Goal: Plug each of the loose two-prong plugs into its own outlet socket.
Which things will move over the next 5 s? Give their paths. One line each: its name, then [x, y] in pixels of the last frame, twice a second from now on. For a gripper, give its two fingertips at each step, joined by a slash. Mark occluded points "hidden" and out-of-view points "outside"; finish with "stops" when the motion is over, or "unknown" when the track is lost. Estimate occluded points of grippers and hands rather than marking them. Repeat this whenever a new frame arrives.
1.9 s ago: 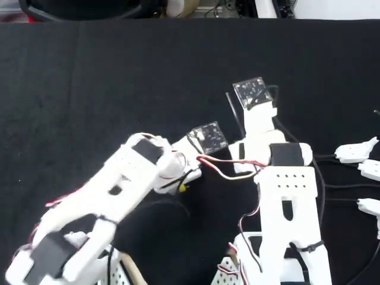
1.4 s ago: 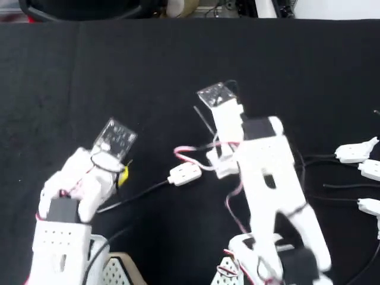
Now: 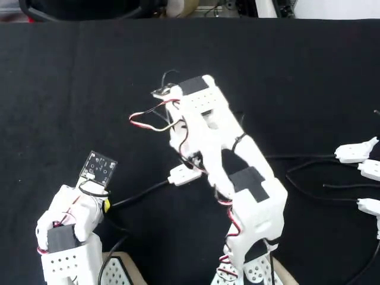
white outlet socket with black cord: [185, 173] [188, 173] [186, 177] [193, 177] [236, 172] [288, 172] [316, 173] [326, 172] stops
white plug with black cord: [186, 149] [192, 156] [190, 159] [199, 159] [249, 153] [309, 153] [330, 156] [338, 156] stops
right gripper: [181, 152]/[192, 147] [187, 158]/[198, 153] [185, 161]/[196, 156] [194, 161]/[205, 157] [245, 155]/[257, 154] [305, 152]/[316, 156] [326, 153]/[337, 159] [335, 152]/[349, 160] [322, 156]/[337, 164] [288, 171]/[300, 175] [253, 186]/[263, 186]

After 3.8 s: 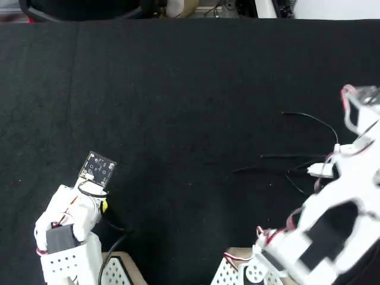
right gripper: [336, 150]/[352, 159] [302, 165]/[315, 170] [267, 180]/[278, 182] [233, 195]/[240, 193] stops

